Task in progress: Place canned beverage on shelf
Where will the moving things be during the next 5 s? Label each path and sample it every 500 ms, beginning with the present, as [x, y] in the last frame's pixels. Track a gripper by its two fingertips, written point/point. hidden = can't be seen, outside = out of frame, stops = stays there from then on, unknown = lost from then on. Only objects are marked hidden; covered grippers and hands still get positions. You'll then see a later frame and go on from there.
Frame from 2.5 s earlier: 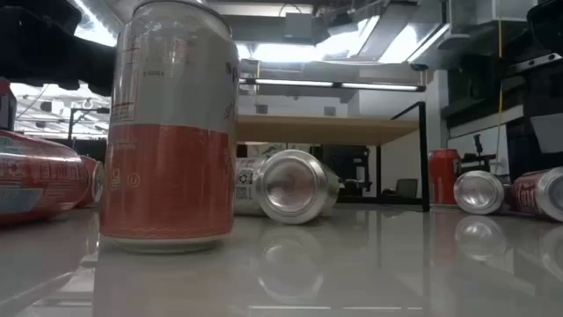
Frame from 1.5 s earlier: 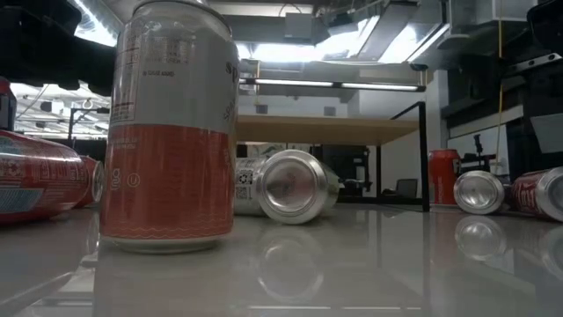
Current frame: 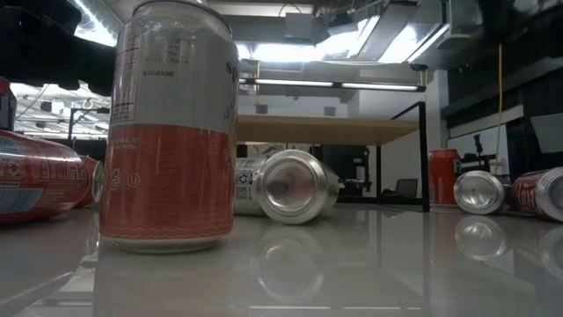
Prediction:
orange Fanta can: [444, 179] [444, 179] [444, 179] [444, 179] [444, 179] [444, 179] [444, 179] [444, 179] [444, 179] [444, 165] [440, 129]
robot's left gripper: [149, 72]/[126, 57] [149, 72]/[126, 55] [149, 65]/[127, 45] [149, 63]/[127, 43] [150, 64]/[130, 45] stops
robot's right gripper: outside outside/[456, 3] [425, 5]/[429, 37] [429, 40]/[457, 50] [429, 87]/[461, 94] [430, 108]/[463, 111] [422, 130]/[457, 135] [422, 155]/[458, 154] [425, 166]/[460, 163] [433, 170]/[459, 166] [424, 126]/[450, 123]

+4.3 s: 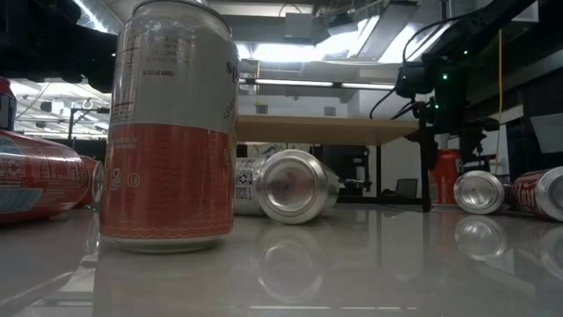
orange Fanta can: [445, 179] [441, 144] [423, 98] [388, 64] [371, 76] [367, 95] [365, 99] stops
robot's left gripper: [150, 65]/[131, 45] [150, 65]/[131, 45] [150, 65]/[131, 45] [149, 49]/[128, 25] [146, 39]/[120, 7] stops
robot's right gripper: [433, 170]/[460, 166] [429, 152]/[454, 149] [414, 80]/[439, 81] [380, 43]/[404, 52] [359, 69]/[384, 74] [355, 91]/[380, 92] [352, 93]/[377, 95] [352, 93]/[377, 95] [346, 92]/[380, 97] [351, 86]/[381, 90] [343, 78]/[369, 83]

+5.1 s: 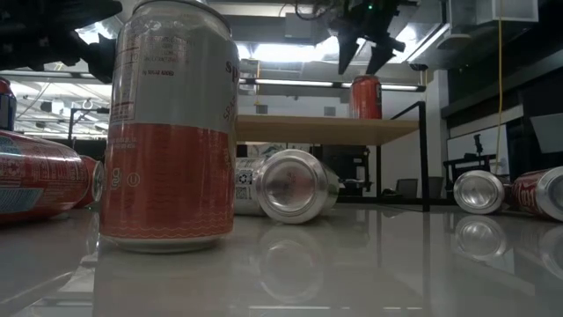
robot's right gripper: [341, 73]/[365, 79] [349, 49]/[342, 52] [364, 68]/[352, 70] [363, 69]/[354, 74] [363, 72]/[355, 79] [364, 72]/[357, 80] [365, 90]/[358, 94] [361, 91]/[363, 94] [352, 89]/[365, 91] [354, 90]/[372, 91] [360, 91]/[378, 92]

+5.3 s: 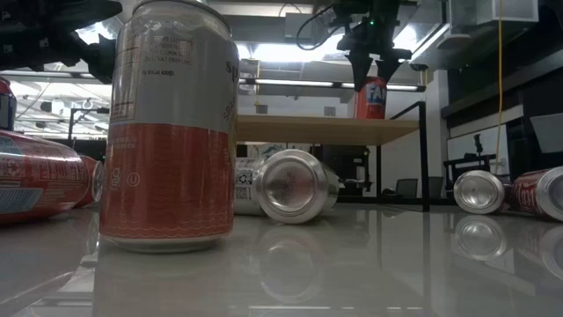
robot's right gripper: [359, 91]/[378, 92] [355, 90]/[376, 92] [349, 88]/[373, 91] [350, 87]/[369, 89] [353, 73]/[361, 76] [366, 73]/[360, 75] [370, 83]/[365, 88] [372, 96]/[366, 101] [369, 97]/[369, 101] [367, 99]/[376, 102] [364, 99]/[380, 101]

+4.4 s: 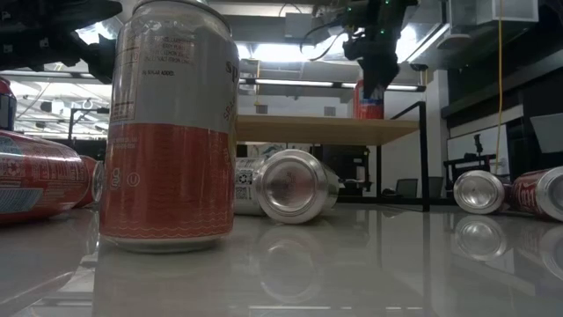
robot's left gripper: [147, 41]/[122, 9] [147, 41]/[122, 9] [147, 41]/[122, 9] [147, 41]/[122, 9] [147, 41]/[122, 9] [147, 41]/[122, 9] [147, 41]/[122, 9] [146, 33]/outside [148, 11]/outside [153, 12]/outside [115, 52]/[137, 33]
robot's right gripper: [368, 99]/[376, 102] [364, 99]/[380, 101] [360, 97]/[379, 100] [362, 98]/[380, 99] [362, 98]/[380, 99] [361, 98]/[379, 100] [355, 98]/[378, 100] [357, 95]/[381, 97] [356, 48]/[377, 55] [377, 16]/[395, 22] [351, 11]/[363, 36]

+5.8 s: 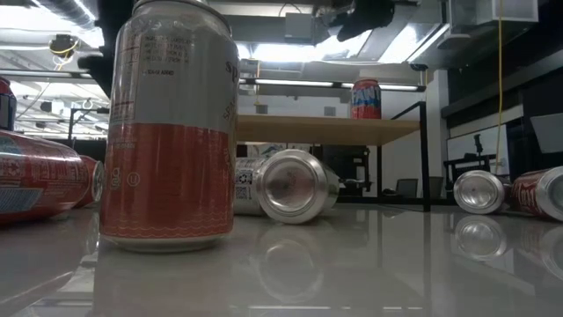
robot's left gripper: [123, 110]/[149, 107] [123, 129]/[150, 129] [122, 138]/[149, 140] [123, 140]/[148, 142] [115, 138]/[142, 140] [118, 140]/[147, 142] [104, 157]/[128, 160] [108, 155]/[128, 158] [107, 120]/[124, 120] [146, 63]/[164, 54] [176, 20]/[192, 2]

